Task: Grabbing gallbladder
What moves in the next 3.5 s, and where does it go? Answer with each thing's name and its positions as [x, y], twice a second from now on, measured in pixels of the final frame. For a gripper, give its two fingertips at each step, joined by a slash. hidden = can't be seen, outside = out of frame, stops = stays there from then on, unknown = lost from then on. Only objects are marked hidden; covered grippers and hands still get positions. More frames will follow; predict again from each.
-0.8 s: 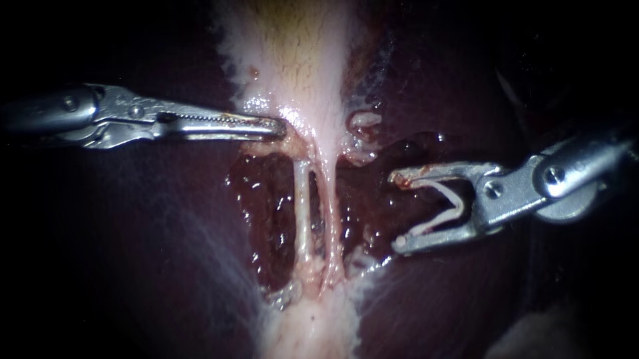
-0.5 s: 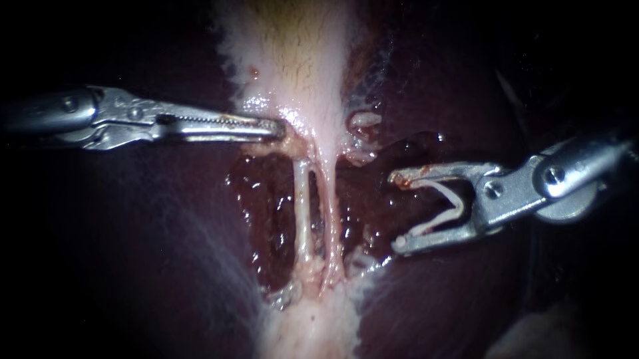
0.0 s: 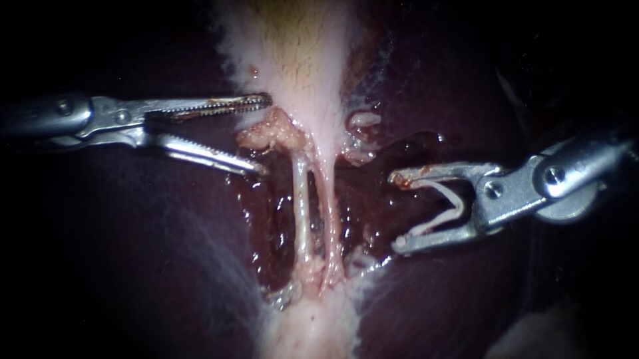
left gripper: [271, 100]/[268, 172] [262, 84]/[260, 177] [273, 97]/[270, 182] [279, 111]/[276, 178] [276, 125]/[273, 160] [272, 136]/[271, 147] [263, 135]/[262, 147] [254, 135]/[253, 148]

